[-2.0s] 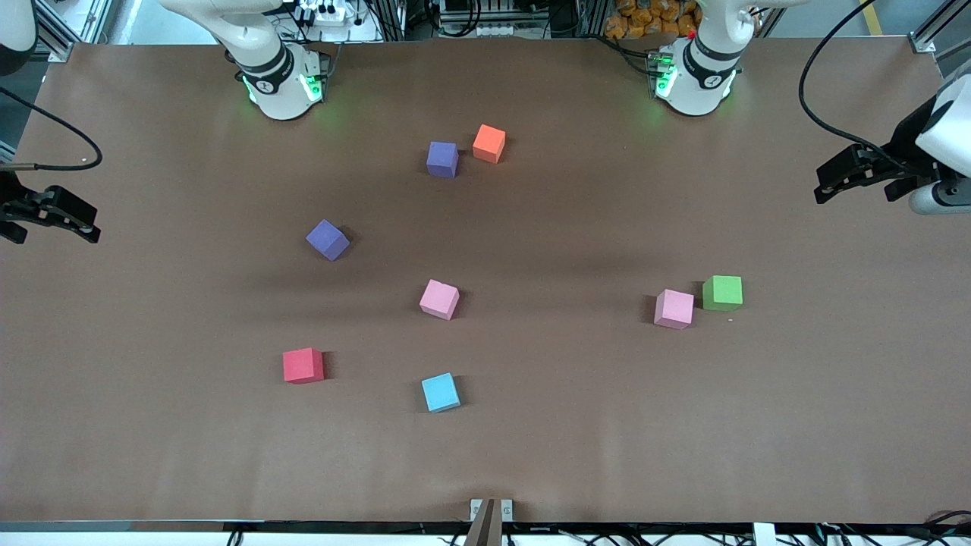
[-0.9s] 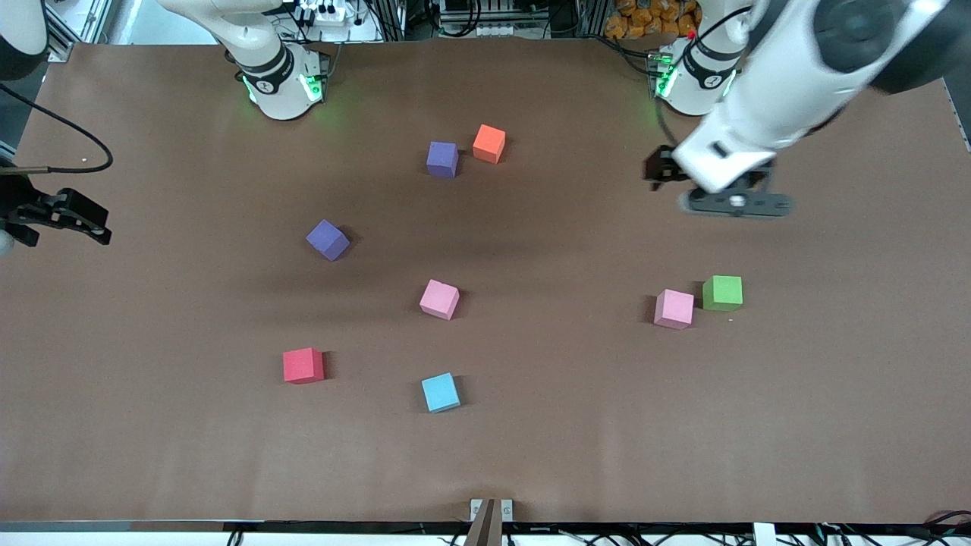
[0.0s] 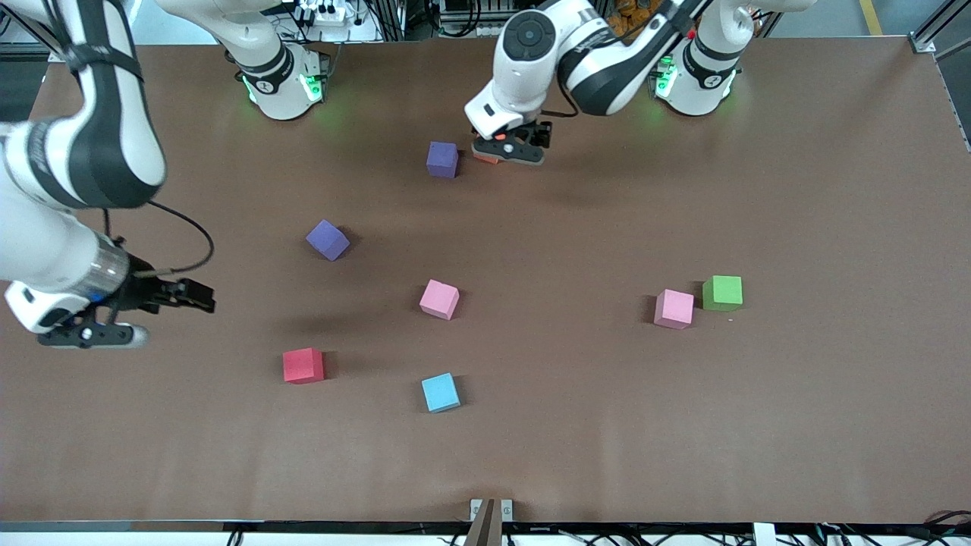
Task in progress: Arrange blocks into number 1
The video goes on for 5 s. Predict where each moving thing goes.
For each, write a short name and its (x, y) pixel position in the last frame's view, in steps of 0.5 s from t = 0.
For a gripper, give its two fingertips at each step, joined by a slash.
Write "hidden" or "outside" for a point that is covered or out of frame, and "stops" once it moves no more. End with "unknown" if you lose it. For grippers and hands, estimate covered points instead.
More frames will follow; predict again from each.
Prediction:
red cube: (303, 365) (303, 365) (303, 365) (303, 365) (303, 365) (302, 367) (300, 369) (297, 372) (288, 373) (269, 363) (252, 333)
robot's left gripper: (487, 141)/(528, 149) (471, 134)/(508, 147) (470, 130)/(506, 141) (470, 131)/(505, 141) (473, 138)/(504, 146) (476, 141)/(499, 144) (476, 143)/(499, 144) (473, 146)/(504, 147) (458, 152)/(495, 151) (435, 146)/(473, 148) (421, 151)/(458, 154)
robot's right gripper: (161, 309)/(212, 308) (225, 338)/(271, 340) (262, 362)/(305, 362) (276, 369)/(317, 369) (277, 369)/(318, 369) (283, 368)/(317, 368) (287, 368)/(313, 368) (282, 373)/(309, 373) (277, 378)/(304, 378) (253, 363)/(281, 364) (235, 327)/(263, 329)

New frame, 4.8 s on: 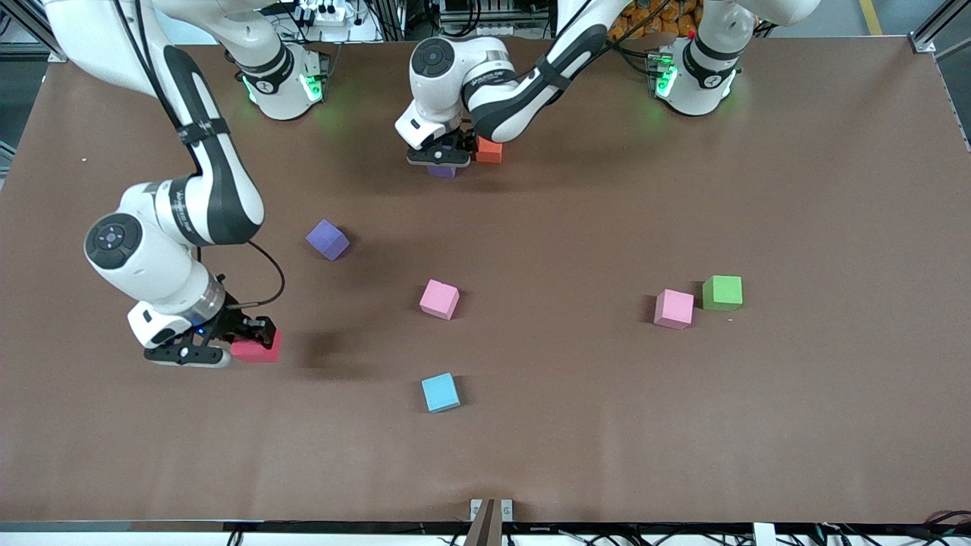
purple cube: (442, 159) (442, 159) (442, 159) (442, 172) (461, 190) (480, 189) (484, 185) (485, 179) stops
red cube: (255, 344) (248, 316) (258, 299) (264, 290) (290, 278) (320, 260) (329, 242) (337, 234) (343, 229) (349, 224) (359, 221)
robot's left gripper: (425, 152)/(462, 154) (419, 149)/(456, 152) (421, 150)/(454, 154) (421, 163)/(444, 164) (449, 190)/(471, 190) (467, 184)/(488, 185) (471, 181)/(492, 183) (474, 177)/(495, 179) (473, 173)/(494, 175) (468, 171)/(499, 173) (475, 189)/(514, 189)
robot's right gripper: (240, 343)/(268, 344) (233, 315)/(262, 317) (246, 298)/(274, 299) (246, 290)/(273, 291) (269, 282)/(296, 285) (310, 256)/(337, 262) (316, 238)/(343, 243) (326, 230)/(354, 234) (328, 227)/(356, 230) (335, 222)/(363, 226) (344, 217)/(372, 221)

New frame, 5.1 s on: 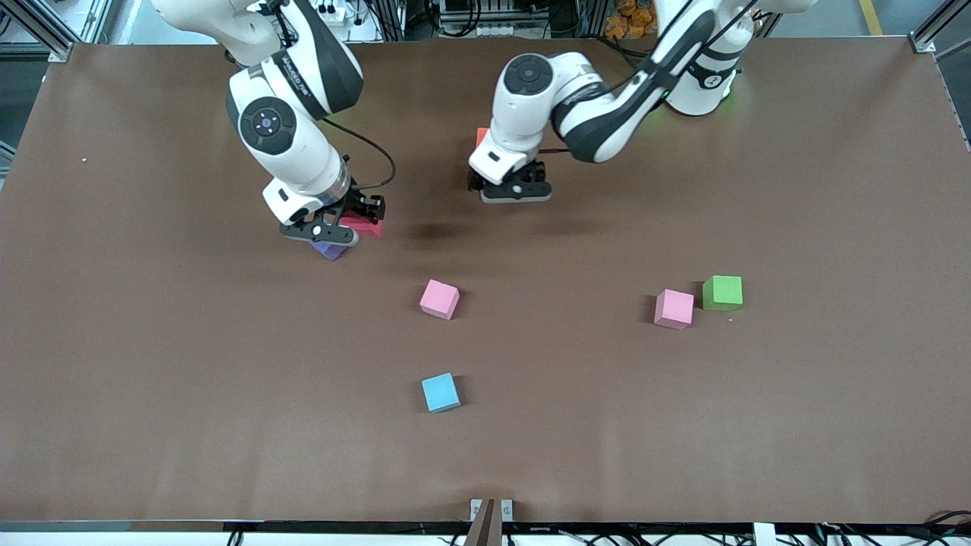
red cube: (361, 220) (420, 215) (476, 224) (487, 213) (489, 200) (489, 192) stops
pink cube: (674, 309) (674, 309) (674, 309) (674, 309) (674, 309) (674, 309) (675, 308) (675, 308) (675, 308) (659, 305) (609, 294)
robot's left gripper: (482, 197)/(523, 195) (582, 249)/(625, 235) (697, 292)/(741, 280) (691, 310)/(735, 309) (655, 311)/(696, 312) (649, 315)/(690, 319) (664, 316)/(705, 323) (666, 313)/(707, 321) (661, 307)/(700, 315) (656, 306)/(681, 310) (596, 295)/(620, 297)
robot's right gripper: (348, 216)/(375, 219) (405, 208)/(433, 210) (463, 225)/(489, 224) (471, 215)/(496, 214) (474, 199)/(499, 197) (474, 193)/(498, 191) (476, 188)/(502, 186) (465, 195)/(504, 195) (396, 214)/(439, 223) (336, 234)/(375, 252) (323, 224)/(358, 243)

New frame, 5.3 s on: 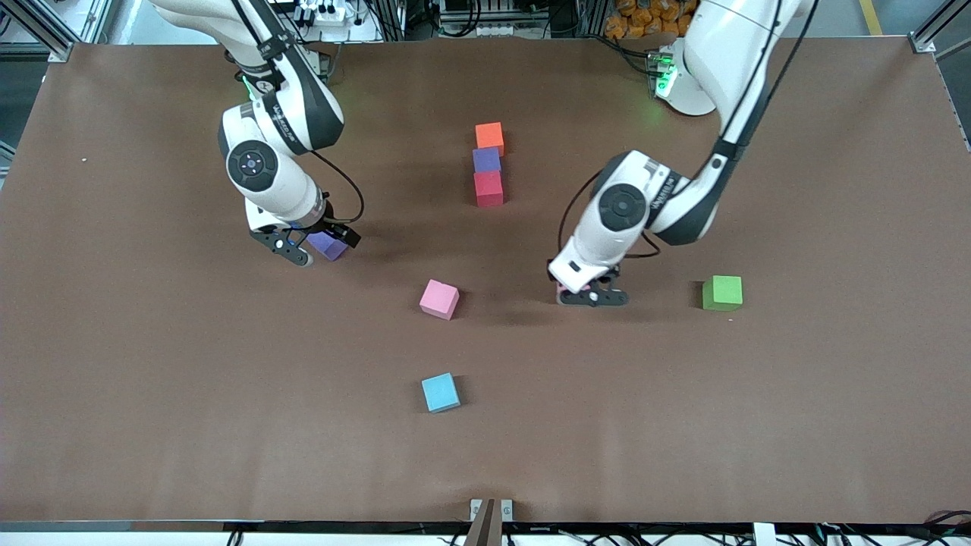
pink cube: (575, 285) (526, 254) (501, 235) (490, 224) (485, 216) (485, 214) (485, 214) (485, 214) (485, 214) (485, 214) hidden
purple cube: (328, 240) (328, 240) (328, 240) (327, 240) (327, 241) (330, 246) (367, 249) (416, 252) (463, 255) (480, 252) (485, 248)
robot's left gripper: (561, 283)/(584, 284) (506, 252)/(529, 251) (488, 235)/(509, 233) (476, 222)/(498, 221) (471, 215)/(493, 214) (471, 227)/(509, 225) (520, 268)/(564, 260) (641, 315)/(688, 304) (777, 304)/(835, 301) (856, 274)/(920, 273) (895, 231)/(965, 228)
robot's right gripper: (317, 221)/(351, 241) (300, 219)/(334, 238) (303, 227)/(336, 245) (305, 229)/(337, 247) (312, 233)/(333, 244) (316, 238)/(334, 248) (342, 244)/(365, 250) (389, 253)/(415, 254) (450, 251)/(474, 251) (467, 250)/(490, 250) (471, 244)/(494, 244)

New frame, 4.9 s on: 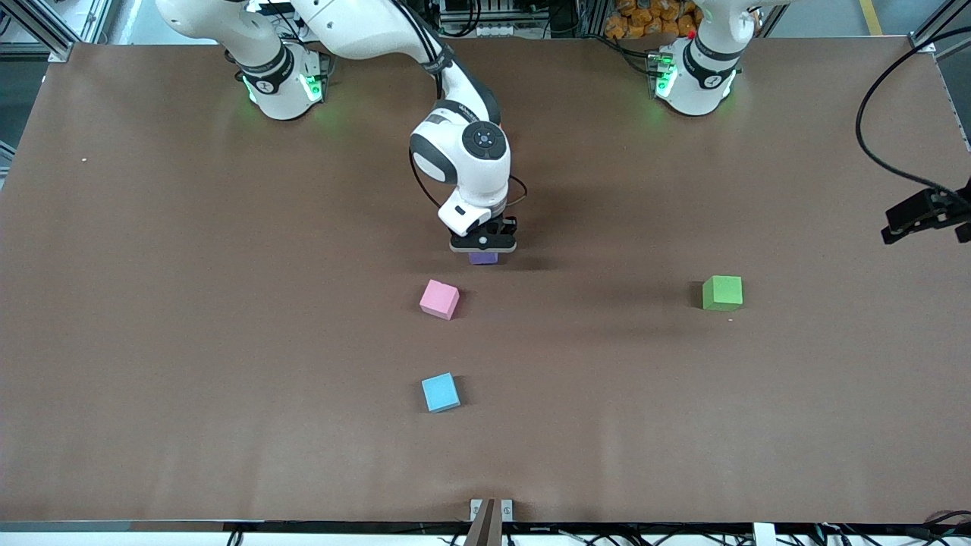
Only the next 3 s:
robot's left gripper: (888, 239)/(957, 237) (895, 216)/(964, 214) (849, 204)/(916, 204) (849, 195)/(917, 198) (847, 193)/(915, 195) (829, 192)/(896, 194) (831, 191)/(897, 193)
robot's right gripper: (471, 245)/(493, 245) (469, 237)/(507, 237) (408, 255)/(453, 262) (285, 258)/(335, 267) (183, 264)/(236, 272) (104, 250)/(163, 258) (84, 237)/(146, 243)

